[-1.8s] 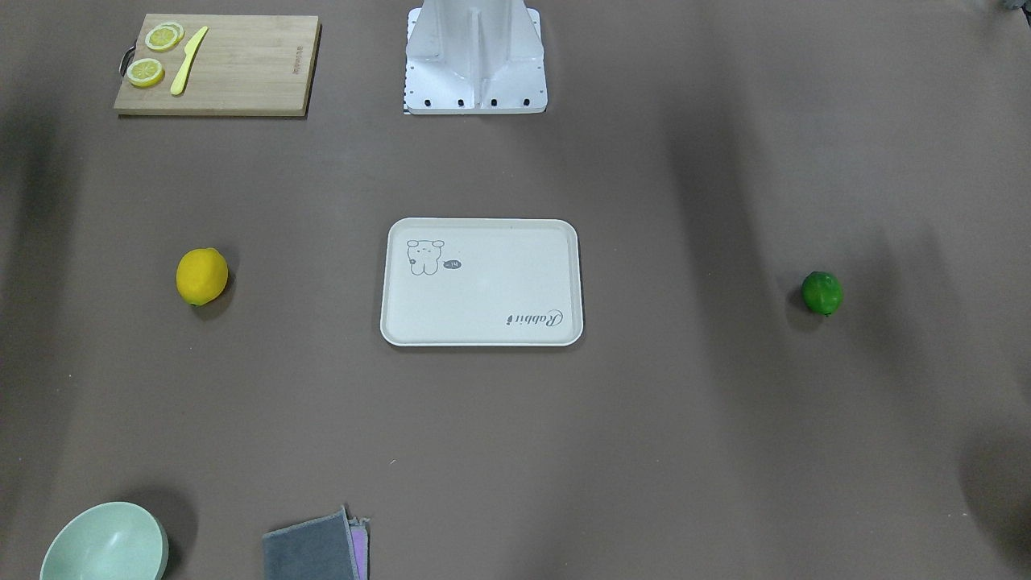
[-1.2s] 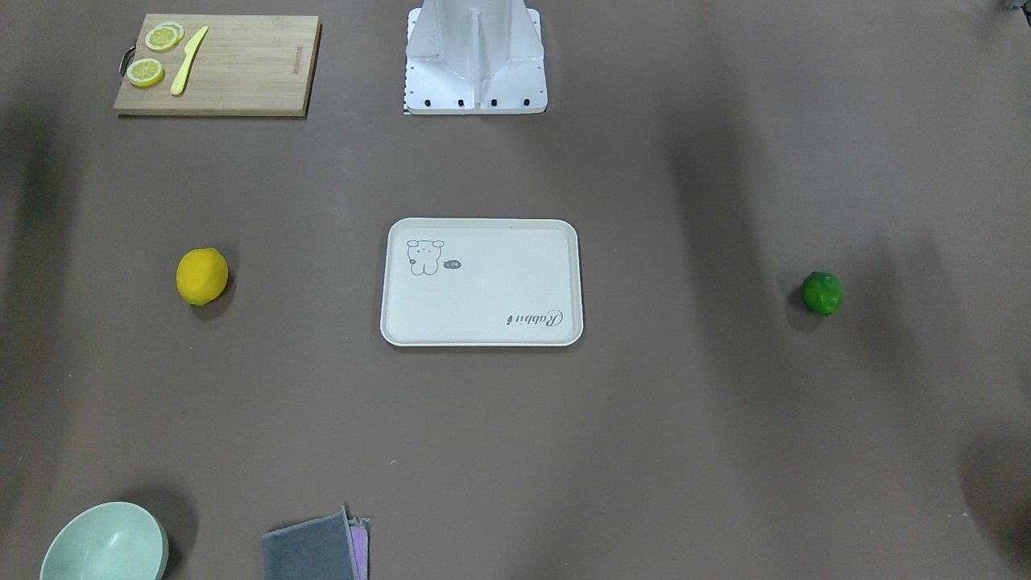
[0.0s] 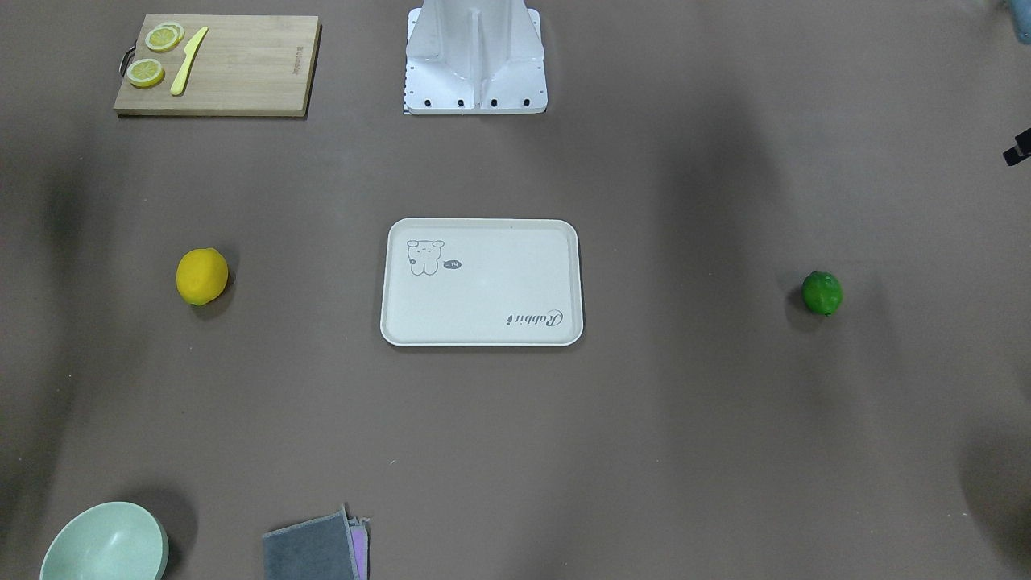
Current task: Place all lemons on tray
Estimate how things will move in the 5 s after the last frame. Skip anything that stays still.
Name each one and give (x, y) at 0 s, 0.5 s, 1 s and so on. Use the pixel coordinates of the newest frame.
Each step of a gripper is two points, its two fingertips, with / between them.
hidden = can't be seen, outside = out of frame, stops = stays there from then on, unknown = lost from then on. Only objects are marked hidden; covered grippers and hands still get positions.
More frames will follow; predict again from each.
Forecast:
yellow lemon: (201, 275) (201, 275) (201, 275) (201, 275) (201, 275) (201, 275) (201, 275) (201, 275) (236, 289) (273, 303) (311, 318)
green lime: (822, 293) (822, 293) (822, 293) (822, 293) (822, 293) (821, 292) (820, 292) (824, 275) (771, 263) (711, 250) (651, 238)
robot's left gripper: outside/(1013, 158) (984, 189)/(929, 200) (920, 228)/(865, 239) (879, 252)/(829, 264) (848, 265)/(803, 275) (829, 271)/(797, 278) (820, 271)/(799, 275) (823, 255)/(801, 261) (805, 228)/(781, 234) (732, 218)/(706, 226) (652, 214)/(627, 223)
robot's right gripper: outside (71, 265)/(5, 275) (159, 265)/(97, 279) (195, 266)/(135, 281) (215, 271)/(157, 285) (230, 267)/(174, 282) (237, 265)/(182, 279) (237, 269)/(189, 282) (244, 273)/(205, 285) (275, 286)/(234, 306) (335, 300)/(297, 329)

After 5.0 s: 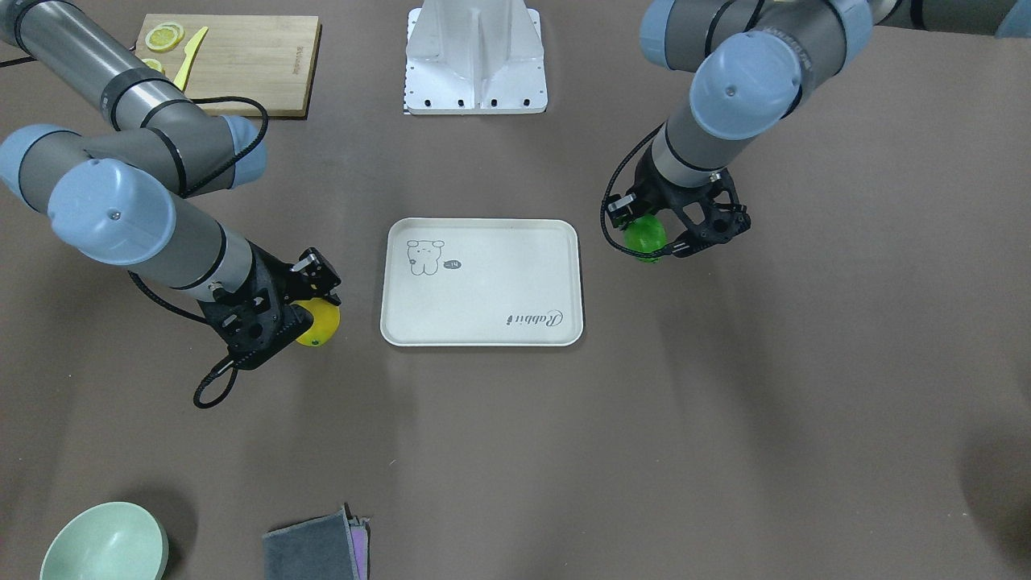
yellow lemon: (314, 319) (348, 305) (381, 292) (406, 282) stops
green lime: (646, 237) (616, 236) (587, 234) (564, 238) (557, 253) (550, 269) (543, 280) (540, 280) stops
robot's left gripper: (646, 214)/(622, 224) (603, 221)/(581, 232) (570, 217)/(549, 229) (554, 217)/(534, 229) (554, 217)/(533, 230) (551, 216)/(531, 229) (558, 207)/(523, 230) (611, 209)/(564, 233) (736, 242)/(682, 256) (881, 259)/(821, 266) (964, 235)/(904, 235)
robot's right gripper: (340, 301)/(302, 330) (387, 293)/(347, 312) (428, 275)/(388, 289) (431, 273)/(392, 286) (430, 276)/(392, 289) (434, 276)/(392, 291) (429, 284)/(380, 300) (369, 322)/(311, 336) (248, 335)/(190, 355) (163, 267)/(108, 292) (57, 248)/outside

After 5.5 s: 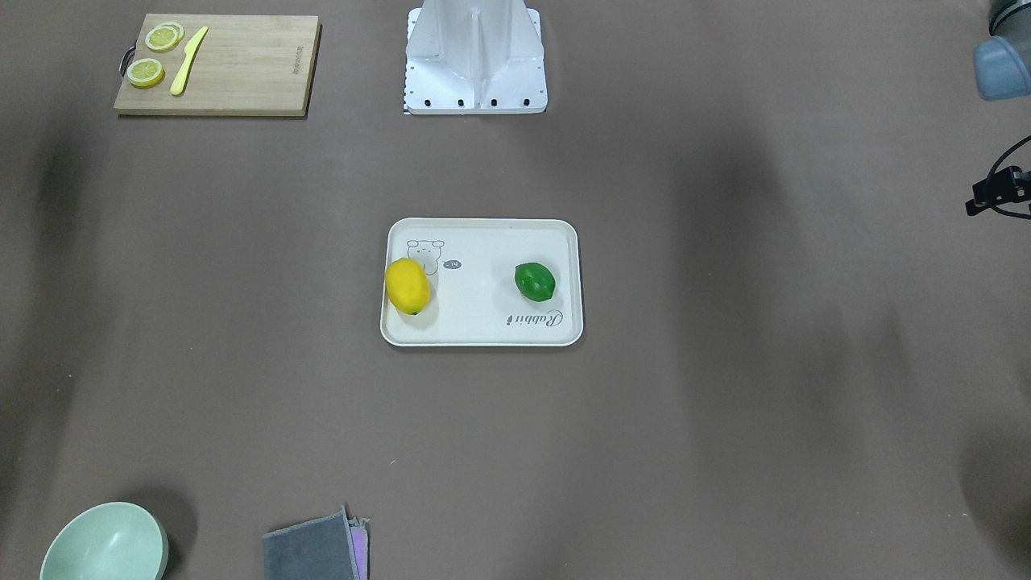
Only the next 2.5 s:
robot's left gripper: (1029, 212)/(970, 210) outside/(1020, 184) outside outside stops

